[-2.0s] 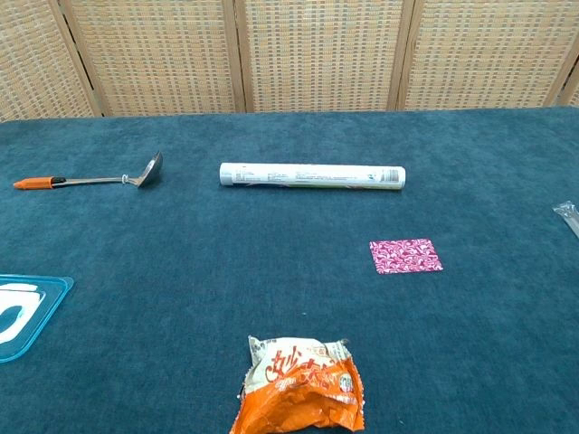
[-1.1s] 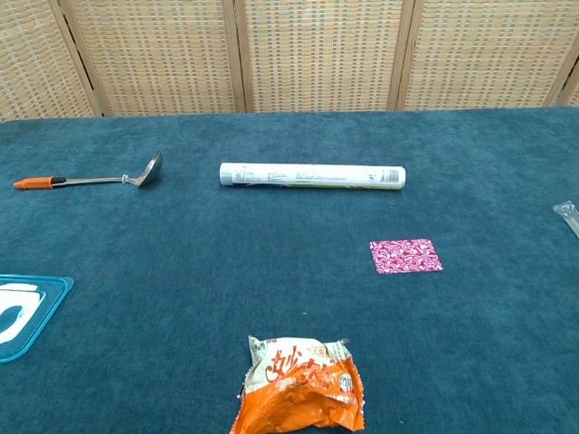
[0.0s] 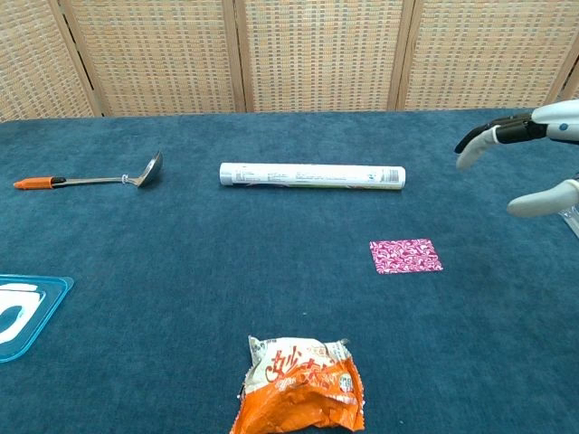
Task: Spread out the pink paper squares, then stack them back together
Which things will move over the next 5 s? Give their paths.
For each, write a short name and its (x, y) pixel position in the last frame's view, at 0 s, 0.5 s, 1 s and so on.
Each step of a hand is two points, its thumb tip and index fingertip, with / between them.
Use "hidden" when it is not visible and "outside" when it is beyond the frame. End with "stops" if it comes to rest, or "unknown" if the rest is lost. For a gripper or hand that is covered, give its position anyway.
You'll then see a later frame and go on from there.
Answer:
pink patterned paper square: (405, 256) (405, 256) (405, 256) (405, 256) (405, 256) (405, 256) (424, 252) (459, 246) (478, 242) stops
pink patterned paper square: (405, 257) (405, 257) (405, 257) (405, 257) (405, 257) (405, 257) (422, 253) stops
silver five-fingered robot hand: (510, 209)/(460, 166) (499, 252)/(442, 188) (500, 299)/(437, 234) (490, 318)/(428, 254) (478, 325)/(419, 261) (470, 325)/(413, 263) (491, 322)/(432, 259) (524, 312)/(466, 252) (542, 296)/(486, 239) (529, 296)/(473, 238) (493, 308)/(440, 250)

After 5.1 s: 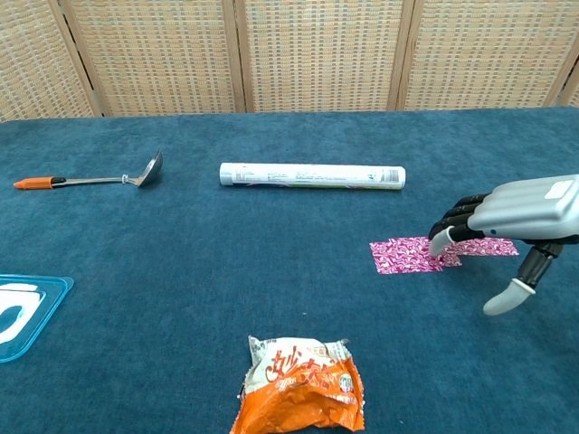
pink patterned paper square: (425, 252) (428, 254) (437, 261) (449, 277) (456, 288) (456, 288) (459, 289) (463, 291) (466, 294) stops
silver five-fingered robot hand: (486, 310)/(433, 252) (489, 309)/(437, 253) (503, 320)/(447, 261) (527, 340)/(461, 277) (541, 349)/(467, 281) (537, 344)/(465, 276) (547, 356)/(475, 288) (555, 338)/(486, 268) (555, 278)/(492, 206) (529, 240)/(507, 201) (504, 228)/(500, 209)

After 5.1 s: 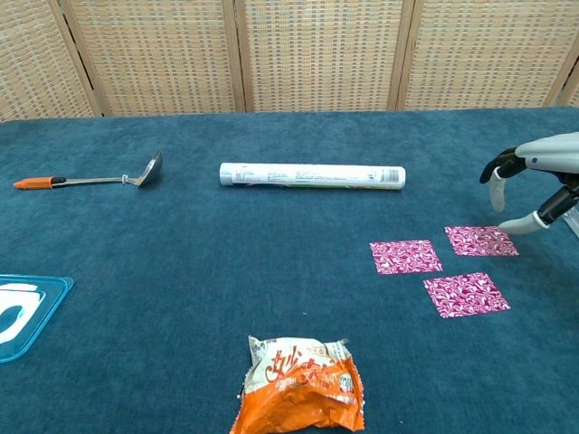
silver five-fingered robot hand: (501, 227)/(498, 210) (500, 230)/(498, 210) (495, 233)/(492, 210) (493, 239)/(489, 215) (492, 247)/(487, 221) (478, 252)/(473, 226) (449, 256)/(445, 228) (433, 260)/(430, 232) (431, 265)/(428, 235) (428, 269)/(425, 238) (425, 269)/(423, 239)

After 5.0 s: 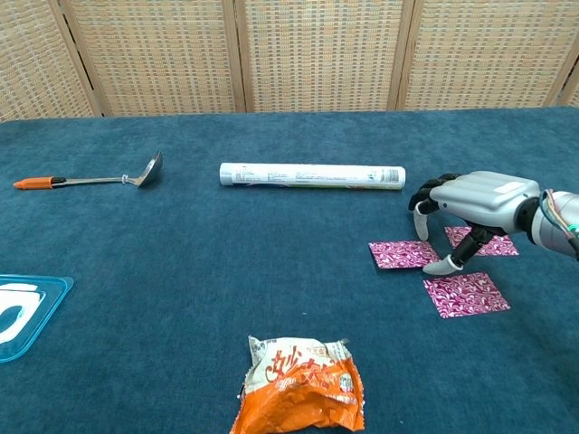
silver five-fingered robot hand: (425, 269)/(423, 239) (418, 270)/(415, 238) (417, 275)/(413, 240) (415, 276)/(411, 239) (411, 275)/(406, 238) stops

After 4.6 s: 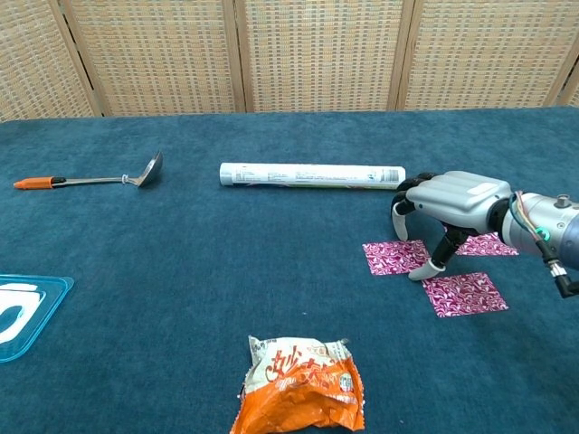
pink patterned paper square: (398, 257) (397, 257) (397, 256) (407, 239) (443, 224) (475, 229) (485, 237) stops
silver five-fingered robot hand: (411, 276)/(404, 239) (410, 276)/(403, 239) (410, 275)/(403, 238) (419, 258)/(412, 222) (454, 242)/(449, 208) (487, 246)/(481, 212) (500, 254)/(492, 221) (499, 246)/(485, 211) (487, 239)/(472, 210) (504, 271)/(483, 234) (503, 303)/(479, 263)

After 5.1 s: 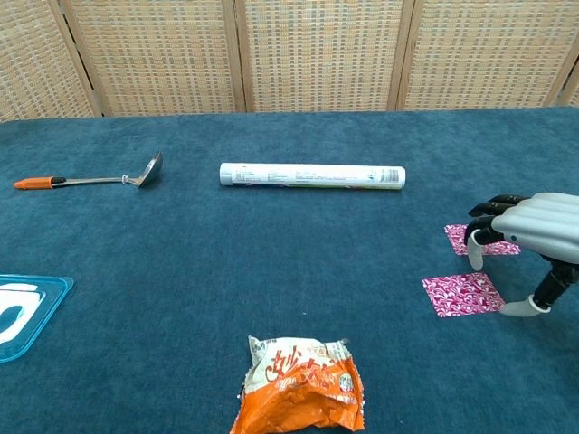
silver five-fingered robot hand: (502, 309)/(477, 269) (482, 303)/(460, 263) (485, 308)/(463, 267) (486, 311)/(463, 266) (487, 313)/(463, 267) (487, 314)/(465, 271) stops

